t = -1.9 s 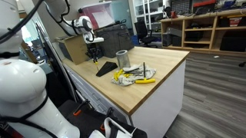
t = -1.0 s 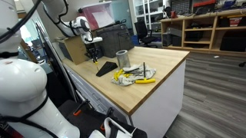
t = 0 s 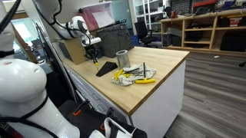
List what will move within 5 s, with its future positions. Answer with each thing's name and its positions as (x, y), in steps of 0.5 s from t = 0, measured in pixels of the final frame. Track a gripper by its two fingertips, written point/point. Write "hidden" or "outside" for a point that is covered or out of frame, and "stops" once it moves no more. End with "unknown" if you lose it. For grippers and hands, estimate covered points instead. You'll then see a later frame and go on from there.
gripper: (97, 62)/(95, 63) (99, 62)/(97, 63) (97, 62)/(96, 63) (96, 59)/(94, 59) (94, 58)/(93, 58) (94, 60)/(92, 61) (95, 61)/(94, 62) stops

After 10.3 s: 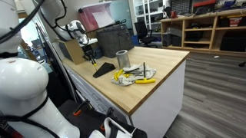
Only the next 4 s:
gripper: (95, 63)/(94, 64) (97, 62)/(91, 65) (96, 59)/(87, 63) (97, 55)/(87, 57) (102, 50)/(91, 51) (96, 47)/(85, 47) (91, 46)/(81, 46) (93, 41)/(85, 42) (92, 43)/(84, 43)

